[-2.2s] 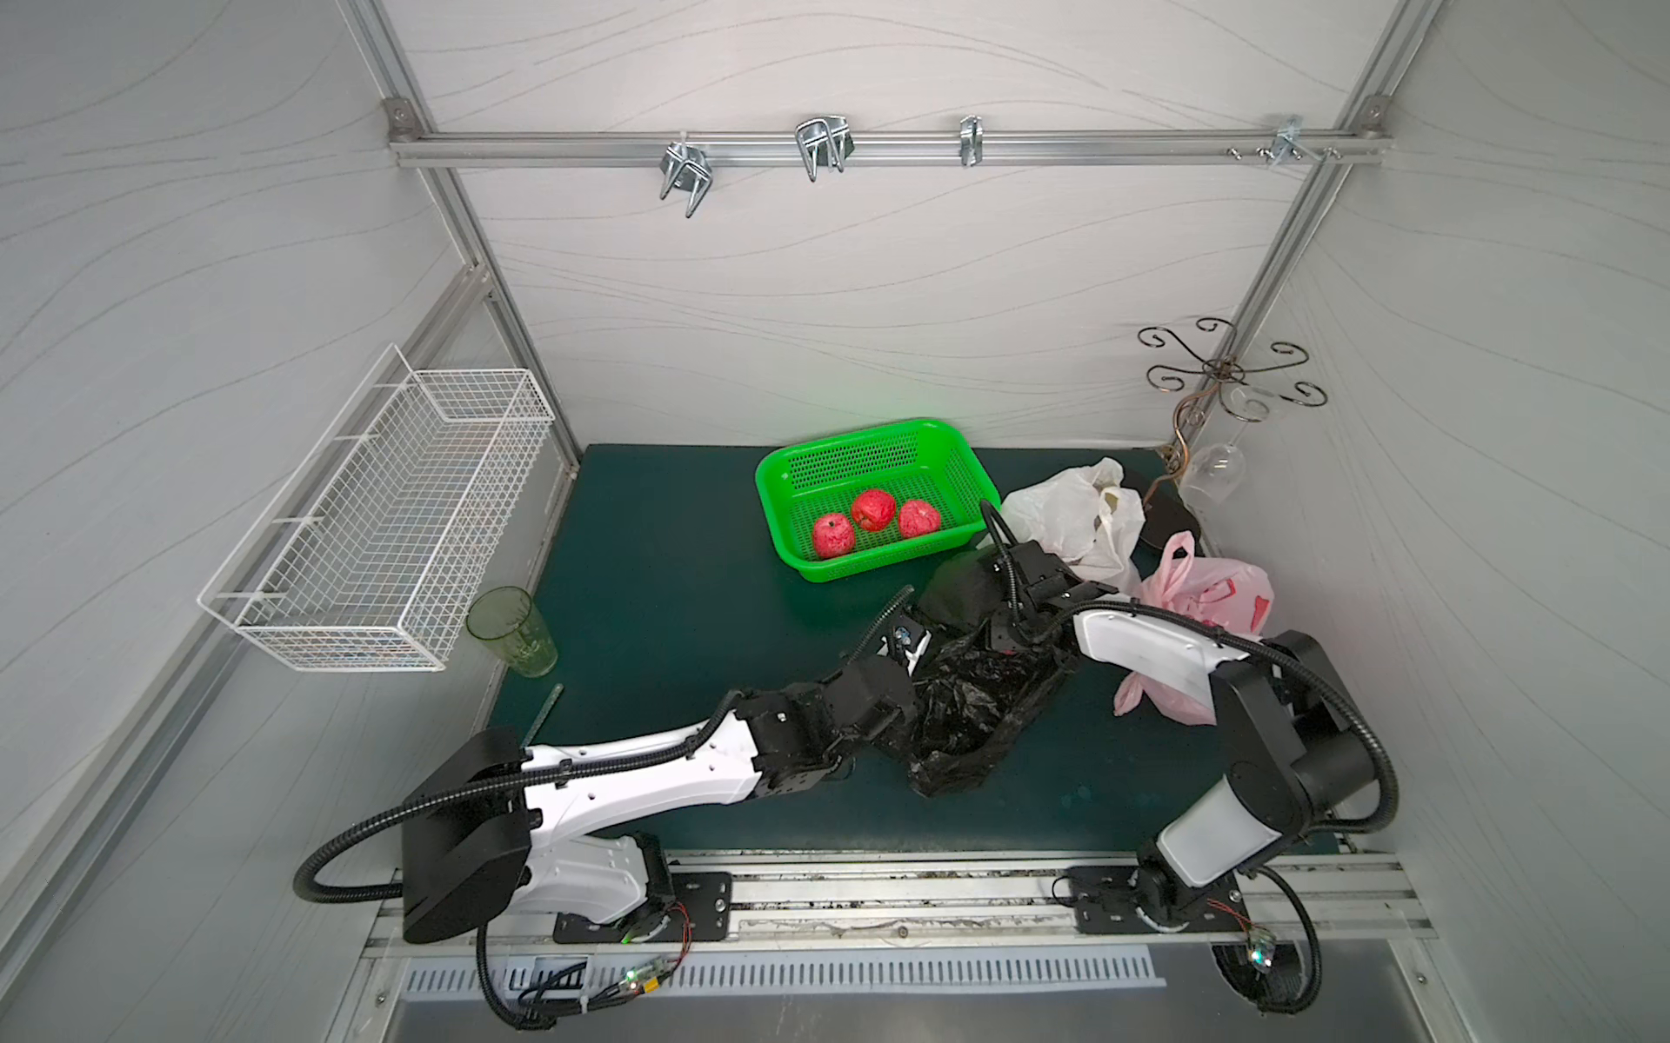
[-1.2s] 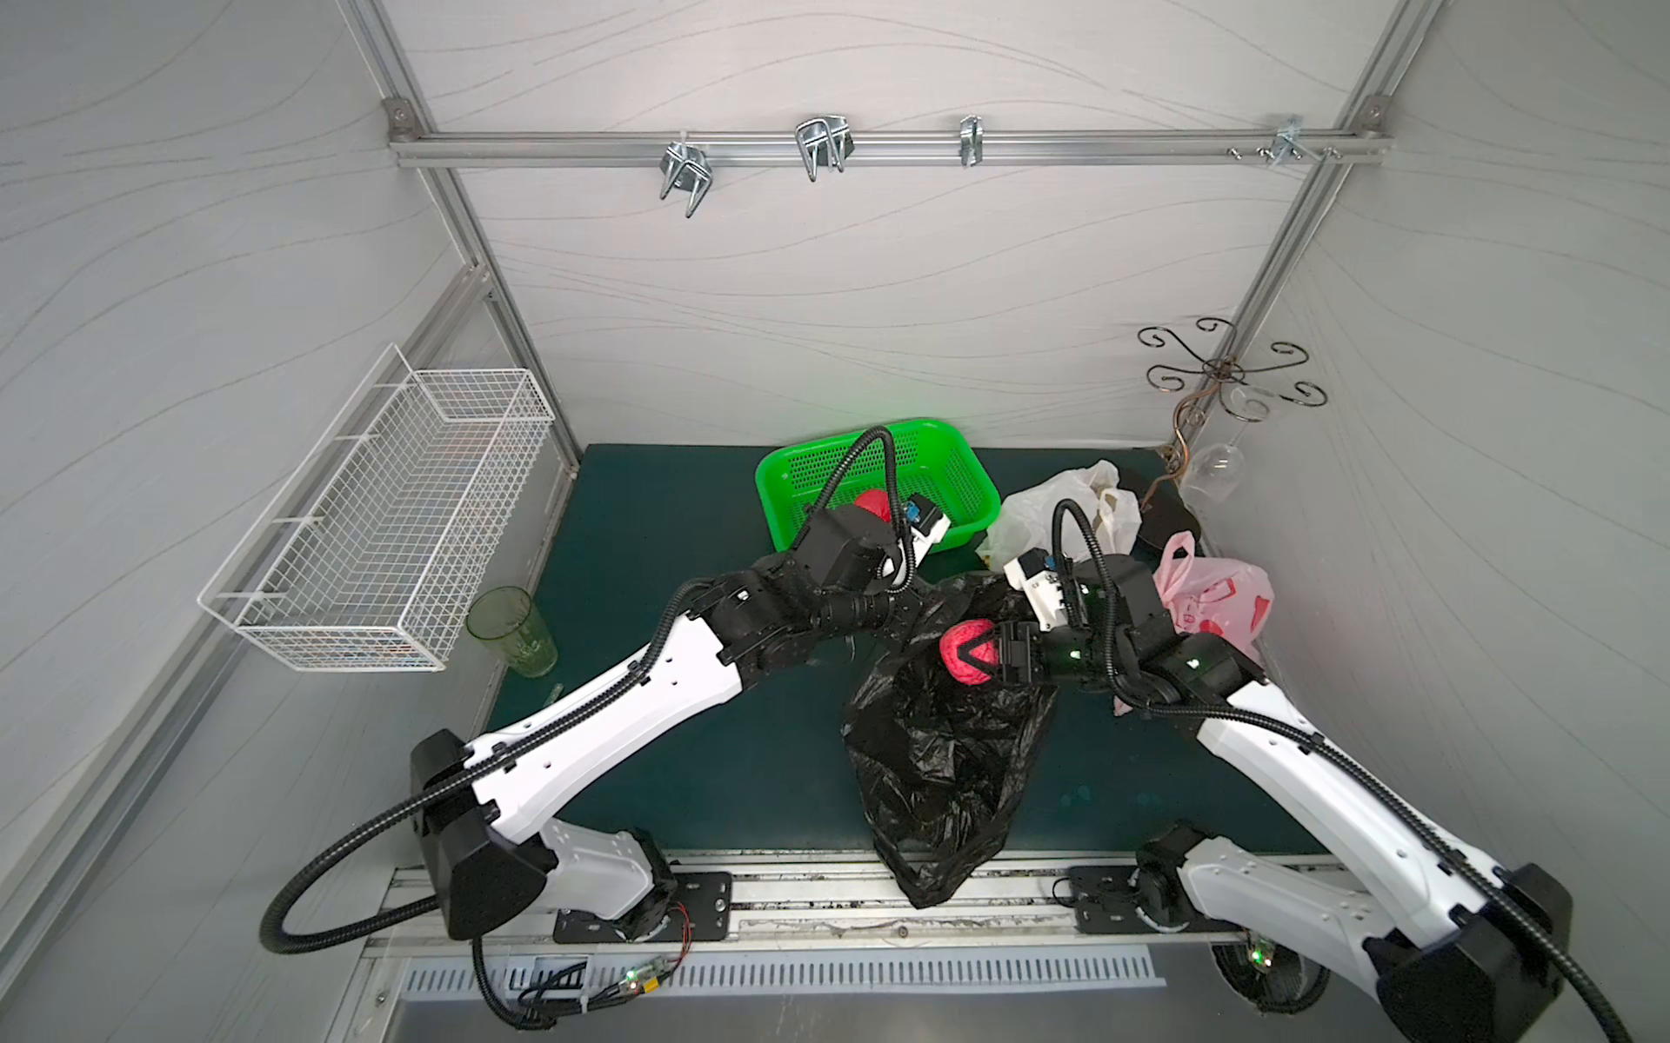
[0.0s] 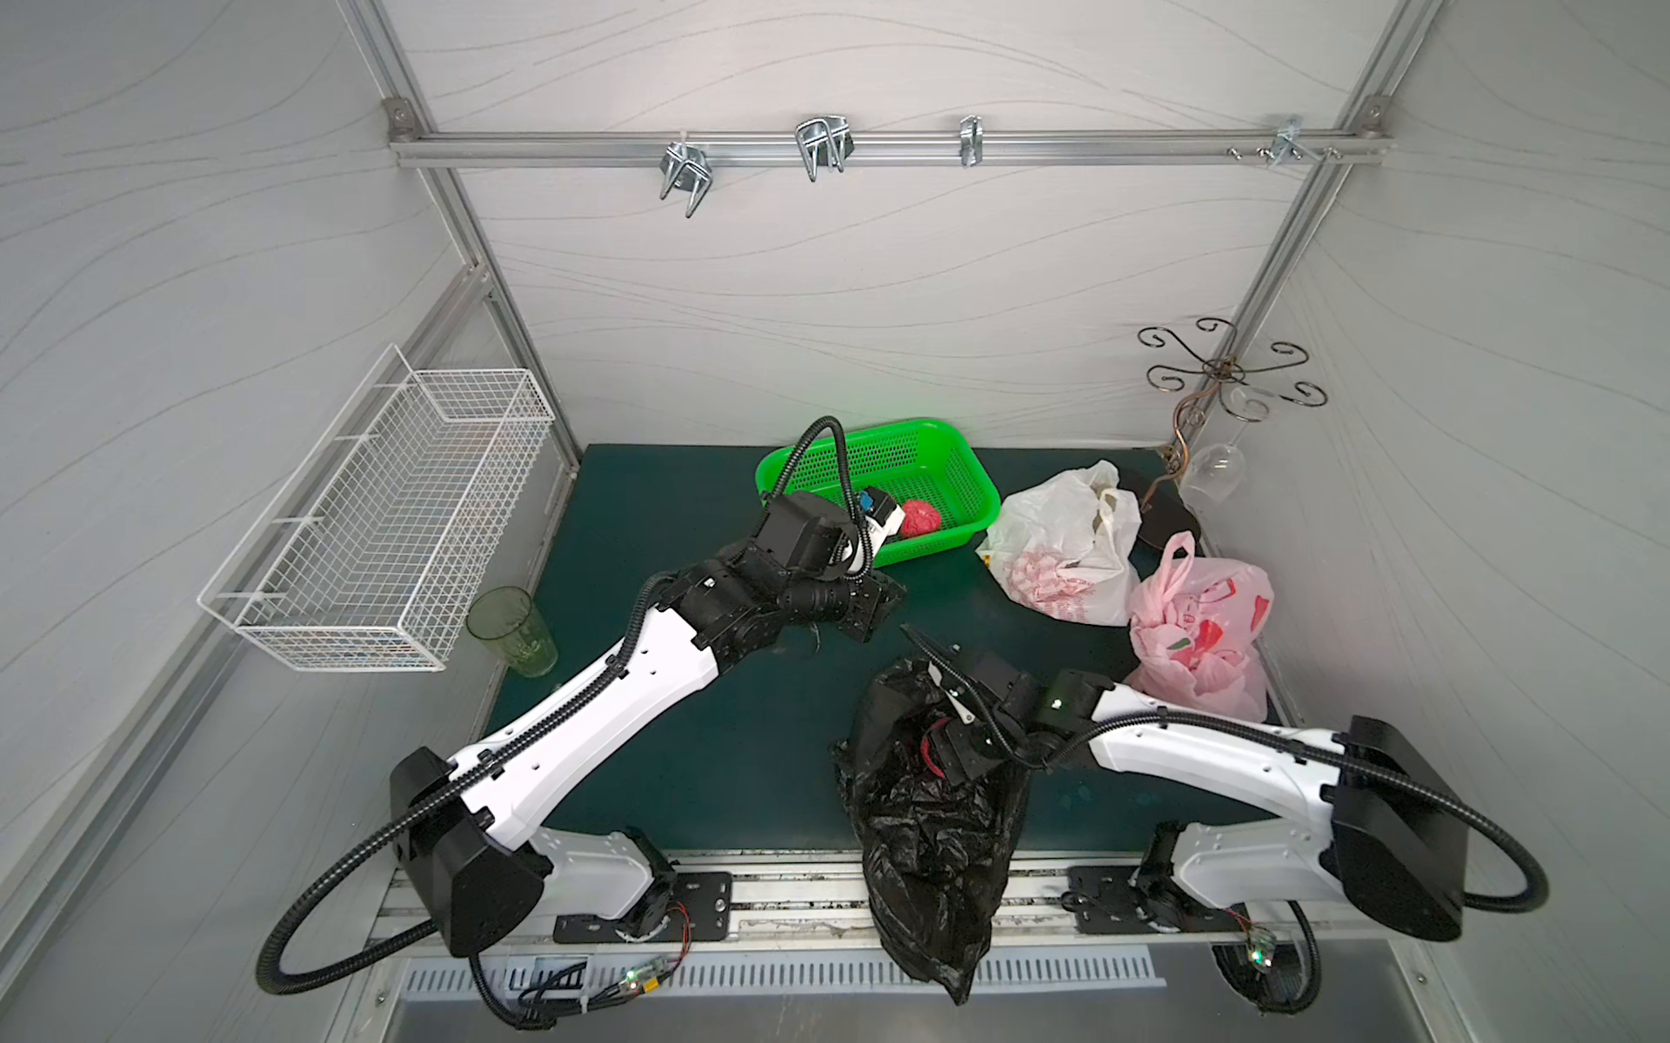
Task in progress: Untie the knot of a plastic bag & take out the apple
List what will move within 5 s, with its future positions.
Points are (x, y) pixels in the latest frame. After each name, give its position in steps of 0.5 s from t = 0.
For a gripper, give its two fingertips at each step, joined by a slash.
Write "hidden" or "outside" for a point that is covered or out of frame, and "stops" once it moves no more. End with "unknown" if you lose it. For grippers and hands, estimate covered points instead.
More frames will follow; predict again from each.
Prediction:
black plastic bag: (932, 816) (934, 821) (938, 821) (961, 807) (984, 803) stops
red apple: (945, 748) (945, 751) (943, 749) (960, 752) (971, 746) hidden hidden hidden (986, 720) (1009, 701) (1031, 683)
robot's right gripper: (934, 755)/(978, 729) (943, 757)/(993, 723) (919, 782)/(958, 743) (975, 729)/(1026, 700) (957, 760)/(985, 733) (970, 762)/(1018, 739) (964, 747)/(1012, 730) (966, 744)/(998, 732) (976, 722)/(1006, 709) (1013, 749)/(1041, 736) (1029, 695)/(1059, 682)

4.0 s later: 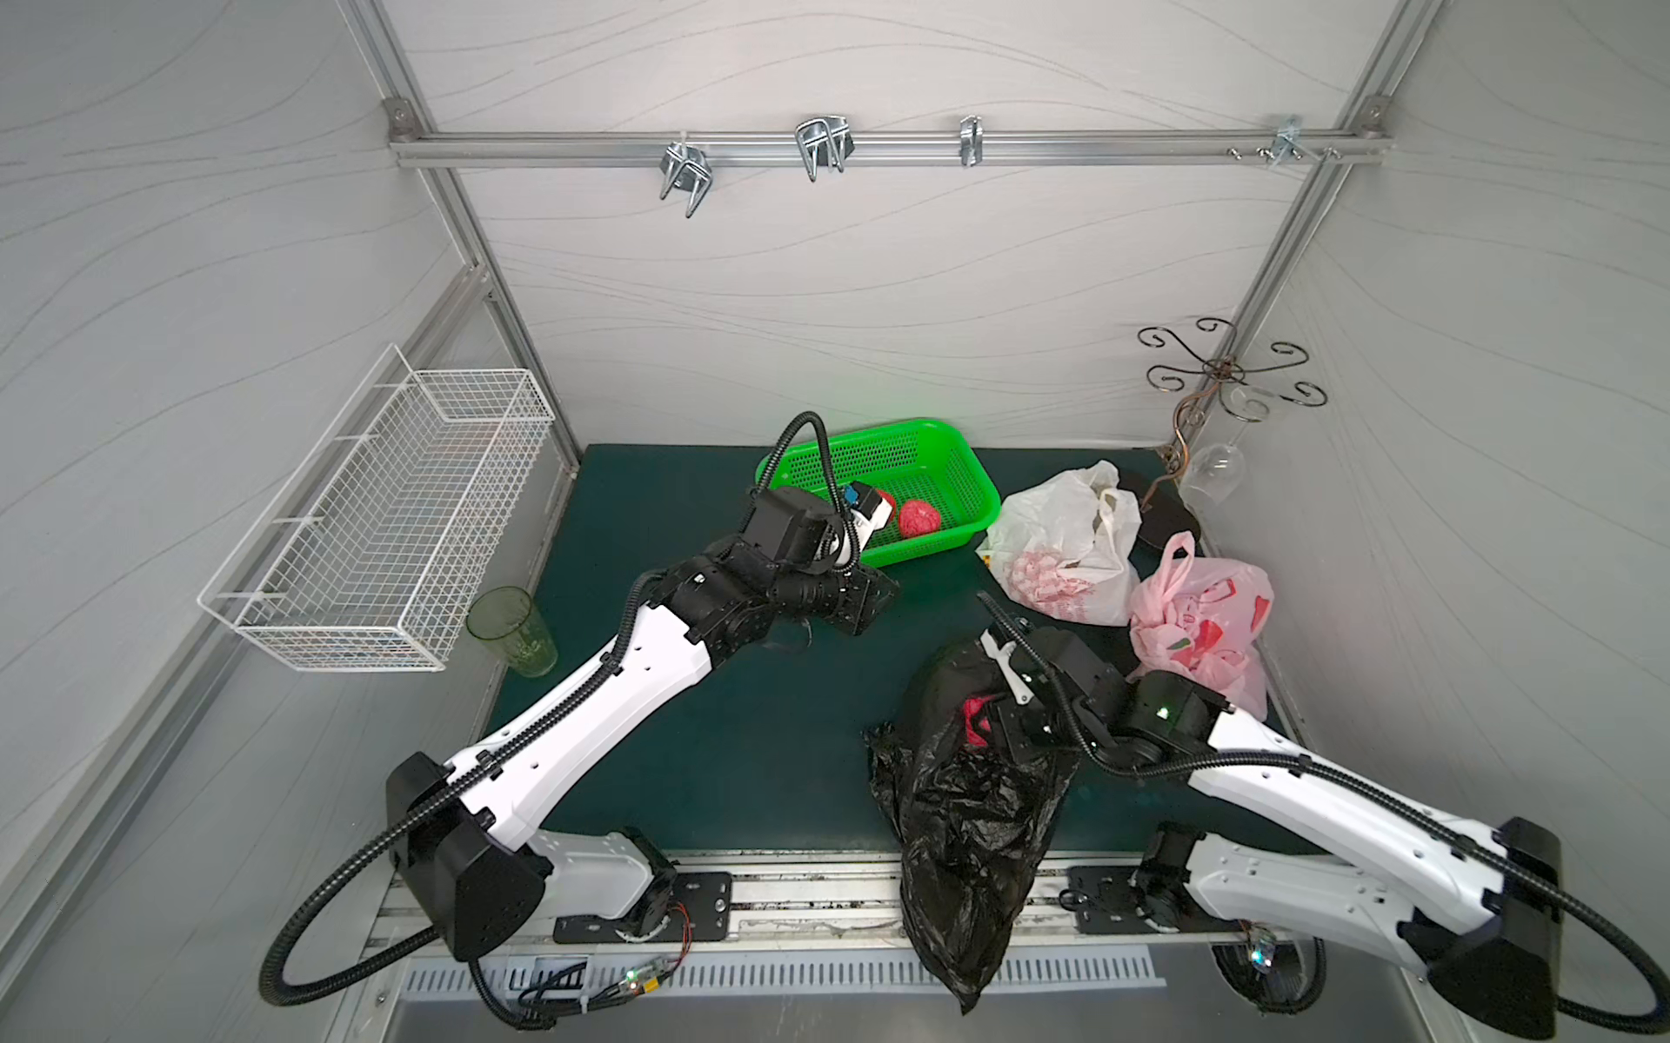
red apple: (986, 720) (1009, 701) (1031, 683) (958, 542) (934, 472) stops
robot's left gripper: (880, 581)/(898, 591) (880, 582)/(897, 592) (878, 583)/(896, 593) (876, 580)/(895, 591) (873, 576)/(891, 587) (869, 573)/(888, 583) (869, 573)/(888, 584) (870, 573)/(888, 584) (894, 658)/(913, 674) (865, 839)/(885, 860) (954, 783)/(977, 798)
robot's right gripper: (976, 722)/(1006, 709) (1013, 749)/(1041, 736) (1029, 695)/(1059, 683) (956, 548)/(987, 543) (929, 454)/(957, 456) (929, 477)/(959, 476) (930, 481)/(968, 481) (948, 508)/(992, 507) (1018, 606)/(1077, 609) (1008, 674)/(1063, 673) (985, 765)/(1027, 755)

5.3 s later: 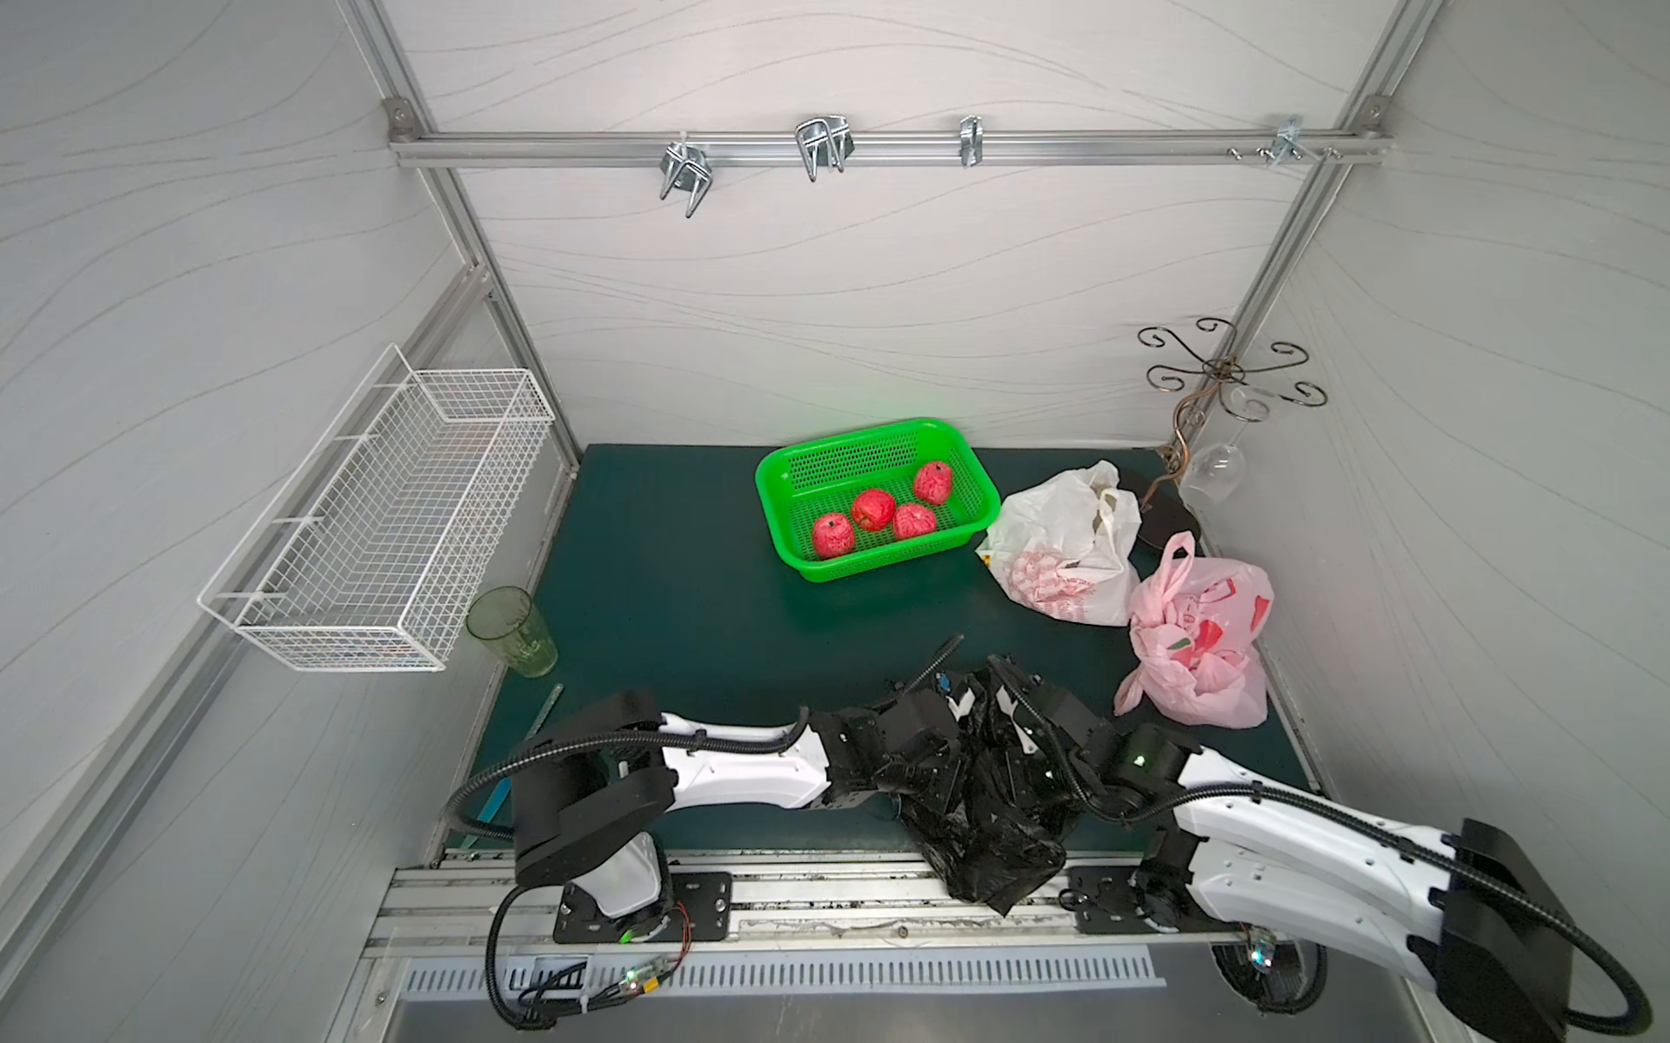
black plastic bag: (989, 795) (997, 777) (998, 763) (982, 749) (967, 741) (965, 743) (888, 690) (809, 633) (742, 582) (695, 548) (696, 543)
robot's left gripper: (954, 764)/(976, 777) (957, 759)/(979, 771) (947, 753)/(969, 764) (945, 731)/(978, 749) (939, 745)/(988, 769) (953, 753)/(988, 769) (943, 716)/(943, 716) (793, 536)/(793, 536) (716, 501)/(716, 501) (701, 529)/(737, 521) (747, 463)/(785, 455)
robot's right gripper: (973, 780)/(1016, 773) (990, 726)/(1038, 713) (990, 750)/(1041, 730) (983, 748)/(1007, 740) (969, 728)/(978, 724) (951, 727)/(956, 727) (979, 698)/(1006, 692) (1030, 704)/(1067, 698) (1025, 708)/(1064, 701) (1026, 686)/(1070, 681) (1092, 627)/(1154, 656)

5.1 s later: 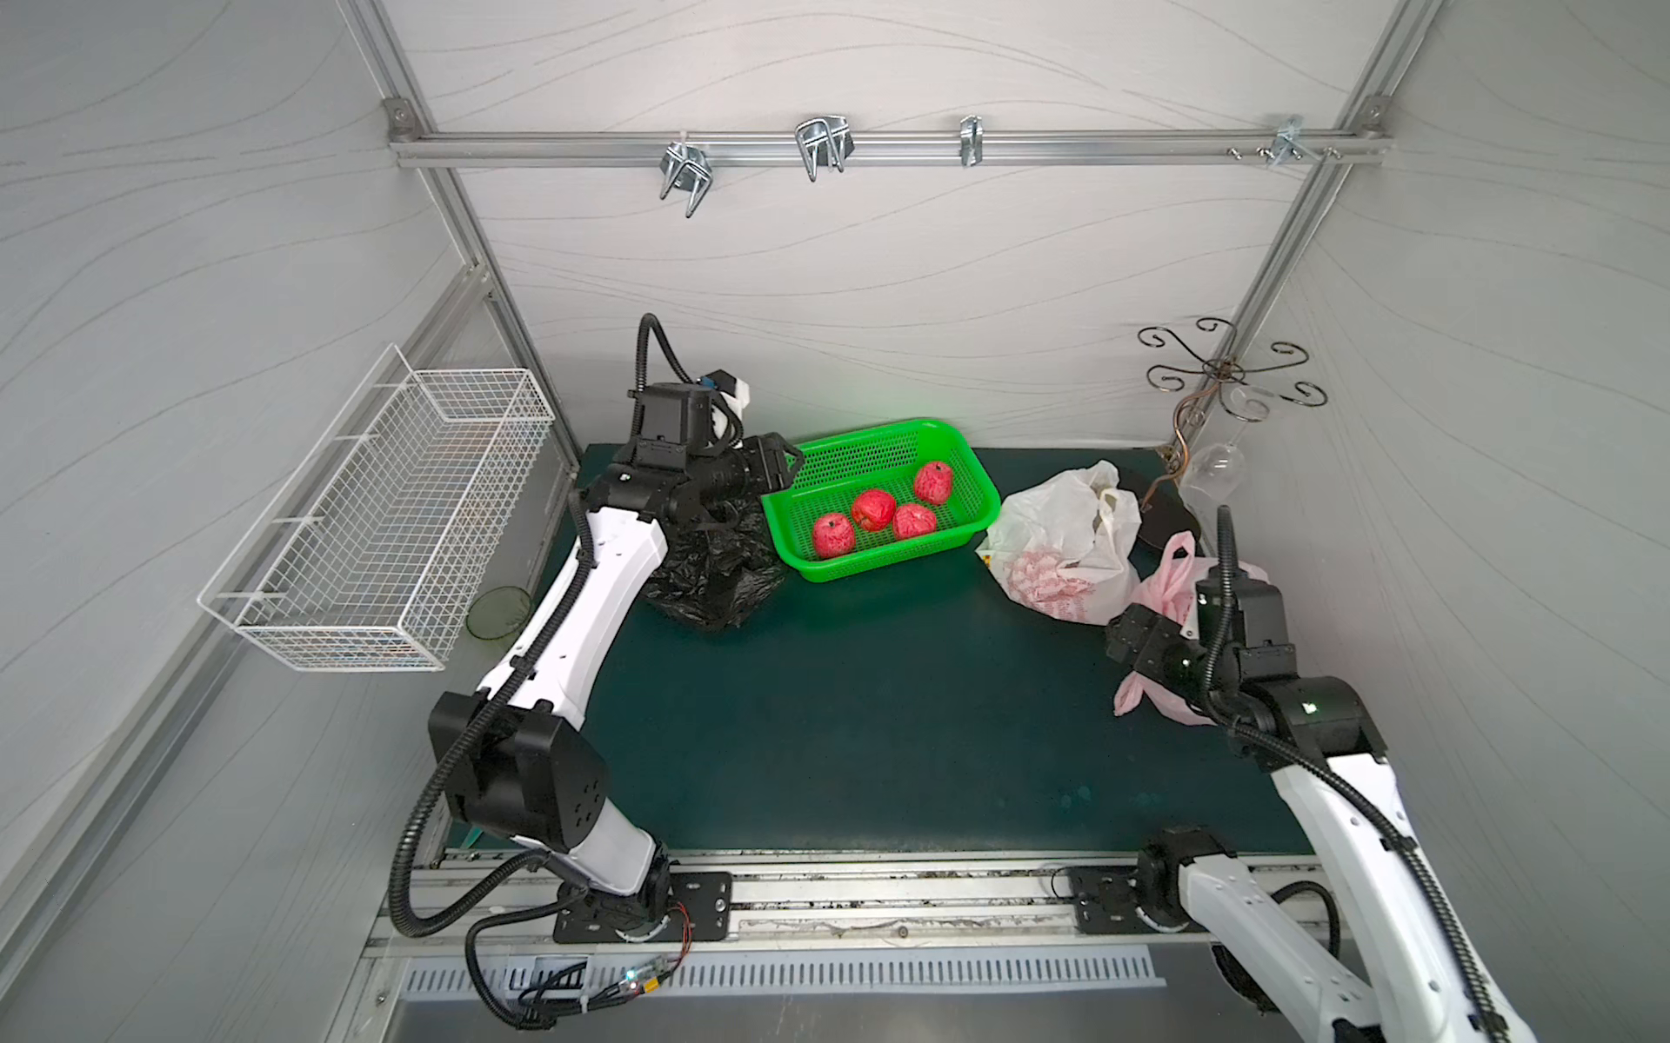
pink plastic bag: (1198, 636) (1198, 641) (1125, 668) (1002, 709) (1057, 704) (1065, 701) (1088, 665) (1090, 613) (946, 675) (980, 726) (990, 744)
white plastic bag: (1065, 545) (1065, 545) (1057, 558) (1044, 584) (1049, 579) (1049, 579) (1052, 568) stops
robot's left gripper: (768, 465)/(802, 458) (826, 516)/(851, 510) (821, 500)/(847, 496) (812, 499)/(839, 499) (845, 529)/(873, 537) (838, 530)/(867, 536) (834, 528)/(861, 533) (831, 526)/(859, 531) (828, 524)/(856, 529) (836, 528)/(861, 532) (929, 600)/(948, 615)
robot's right gripper: (1110, 626)/(1175, 659) (1144, 646)/(1170, 660) (1116, 646)/(1116, 647) (961, 675)/(962, 675) (1059, 676)/(1094, 672) (1057, 626)/(1129, 633) (1109, 587)/(1109, 587) (1126, 535)/(1126, 535) (930, 637)/(930, 637) (977, 640)/(1011, 631) (1022, 675)/(1069, 658)

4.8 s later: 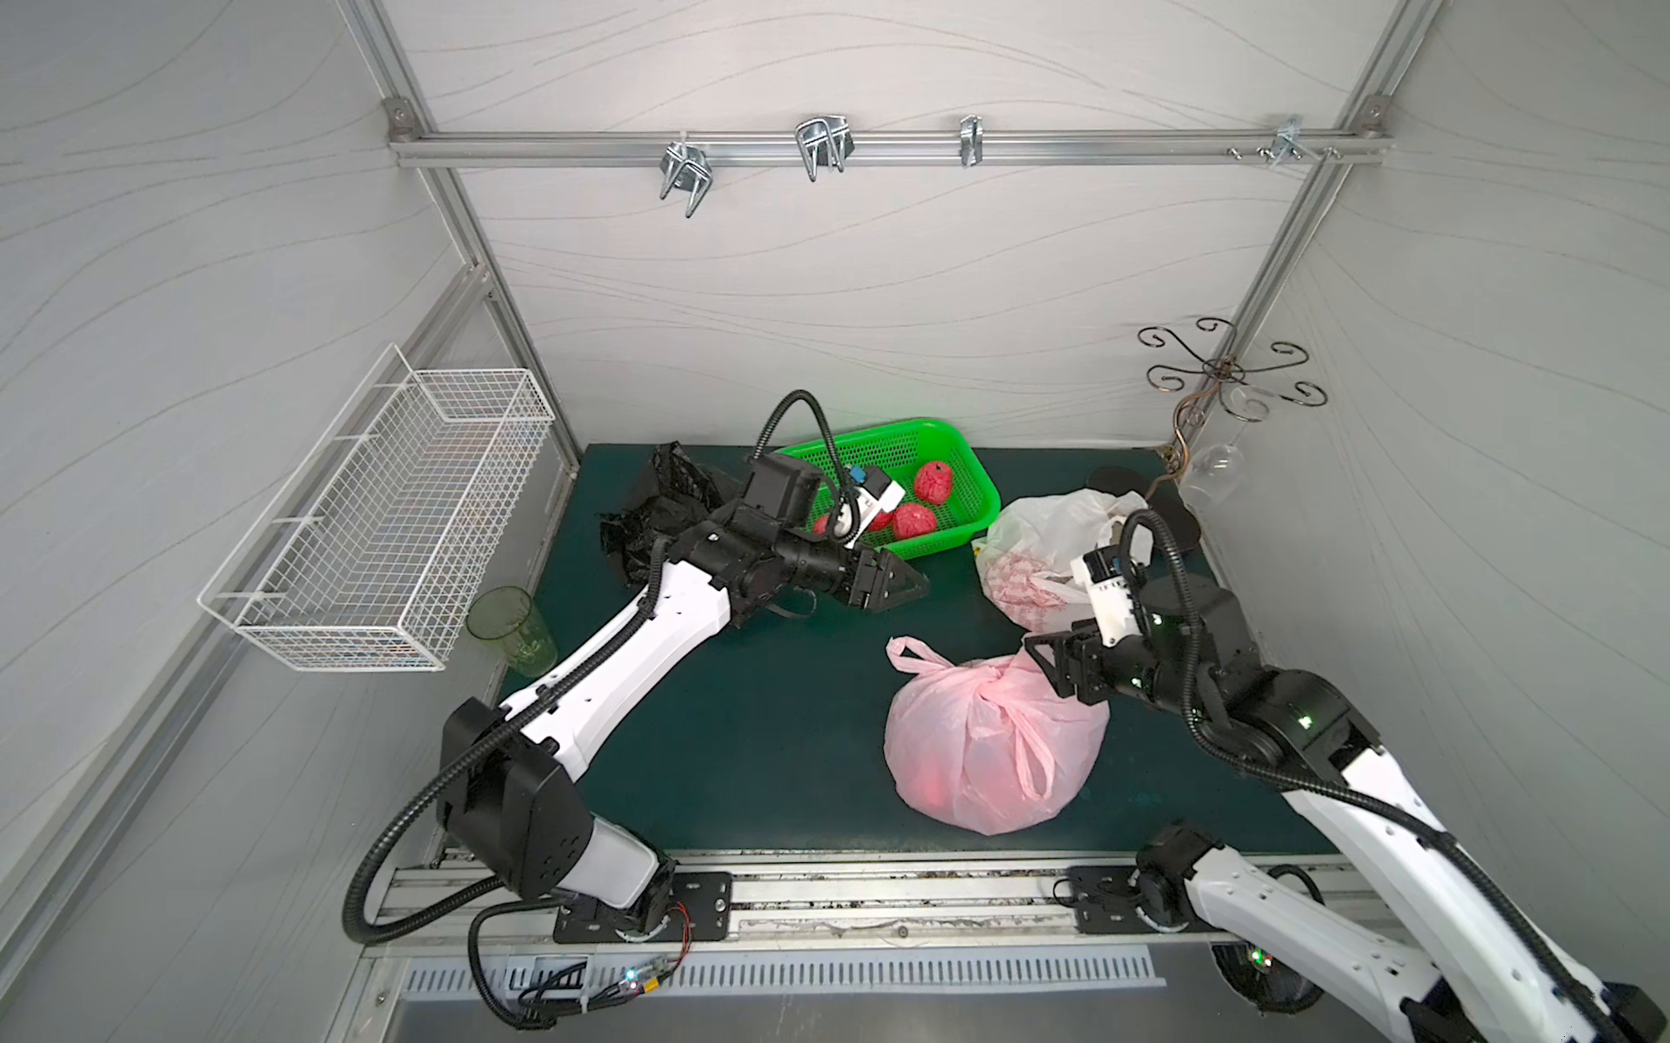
pink plastic bag: (992, 743) (986, 745) (980, 749) (976, 753) (979, 747) (986, 727) (993, 713) (994, 716) (993, 708) (988, 675) (979, 674)
robot's left gripper: (904, 574)/(924, 586) (931, 638)/(953, 658) (935, 660)/(958, 684) (945, 685)/(962, 706) (938, 675)/(938, 675) (815, 597)/(815, 597) (785, 629)/(820, 646) (862, 570)/(895, 588) (909, 586)/(933, 604) (925, 531)/(925, 531) (881, 508)/(881, 508)
robot's right gripper: (1026, 642)/(1069, 626) (1014, 680)/(1060, 663) (1033, 680)/(1033, 680) (1041, 673)/(1042, 673) (1061, 667)/(1061, 667) (1134, 645)/(1134, 645) (1109, 646)/(1149, 649) (1049, 614)/(1098, 610) (993, 597)/(1044, 587) (1043, 523)/(1043, 523) (1060, 480)/(1060, 480)

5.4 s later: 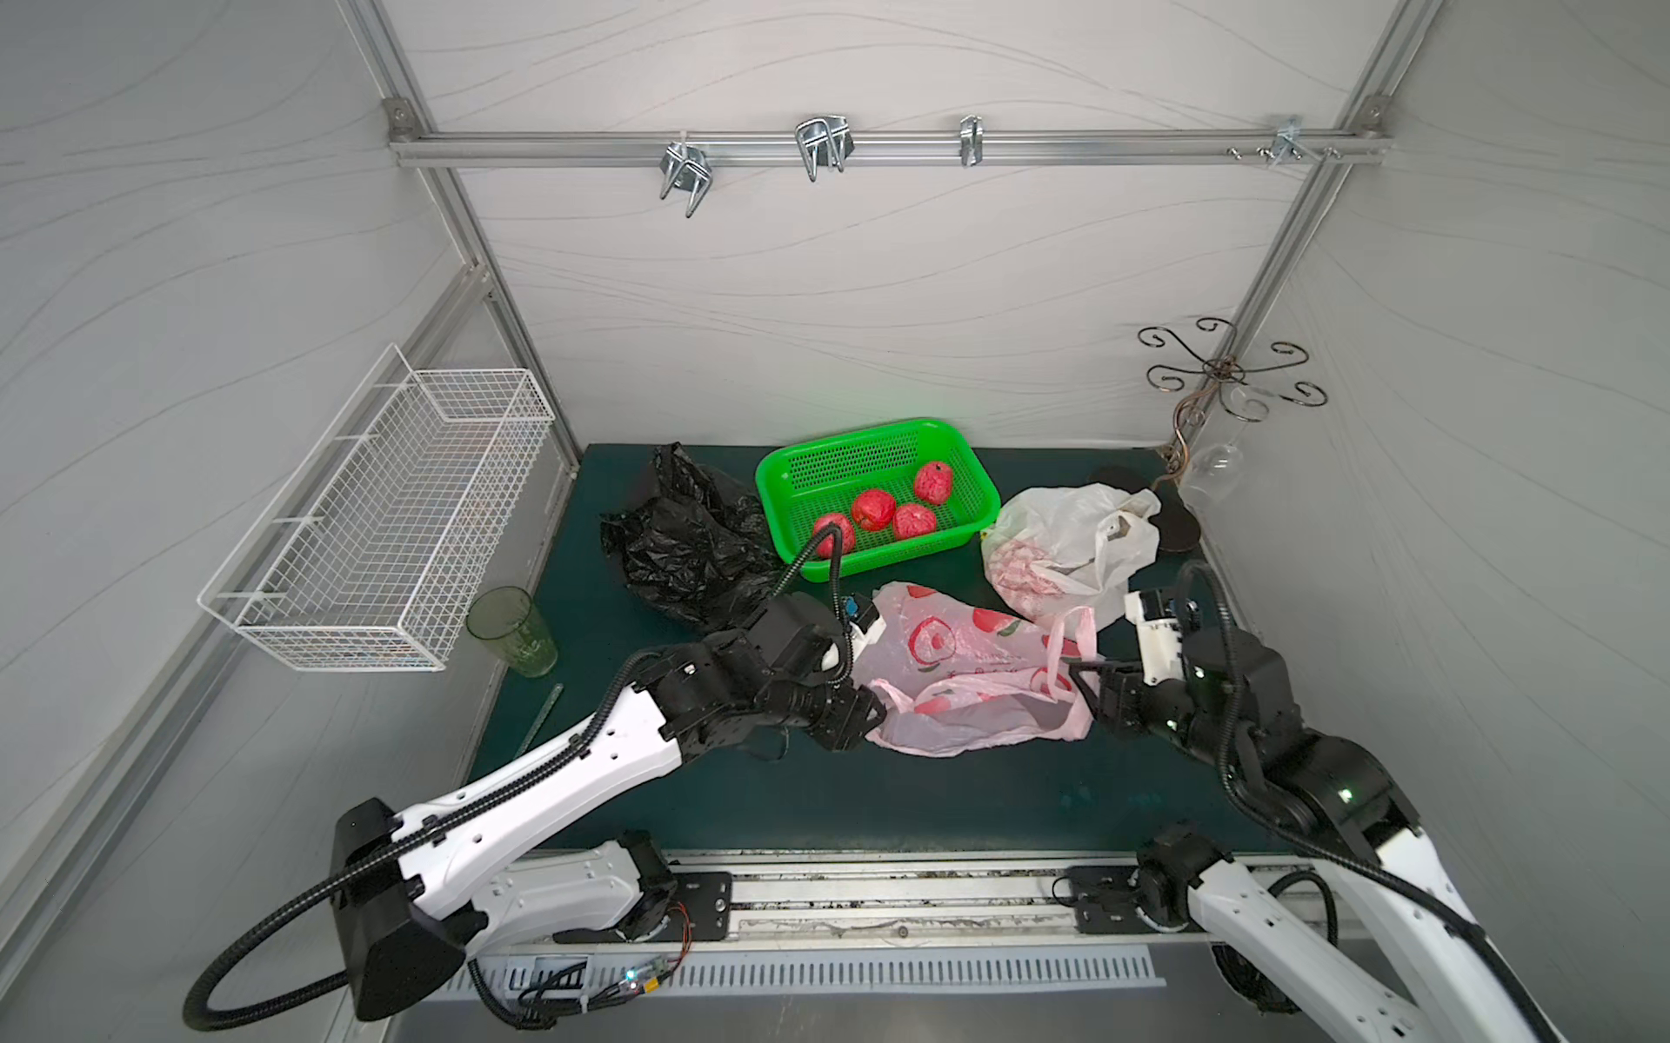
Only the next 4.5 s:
pink plastic bag: (971, 673) (969, 691) (967, 711) (965, 730) (965, 729) (972, 710) (981, 686) (974, 697) (967, 700) (960, 686)
robot's left gripper: (854, 689)/(883, 712) (879, 564)/(917, 607) (949, 664)/(967, 695) (918, 741)/(935, 778) (925, 725)/(941, 757) (938, 709)/(938, 709) (949, 628)/(949, 628) (941, 628)/(941, 628) (940, 628)/(940, 628) (922, 614)/(922, 614)
robot's right gripper: (1071, 667)/(1102, 663) (1121, 655)/(1160, 640) (1058, 685)/(1081, 663) (1061, 713)/(1081, 692) (1064, 715)/(1083, 695) (1065, 714)/(1083, 695) (1052, 732)/(1065, 718) (1018, 744)/(1018, 744) (933, 691)/(933, 690) (980, 701)/(980, 701)

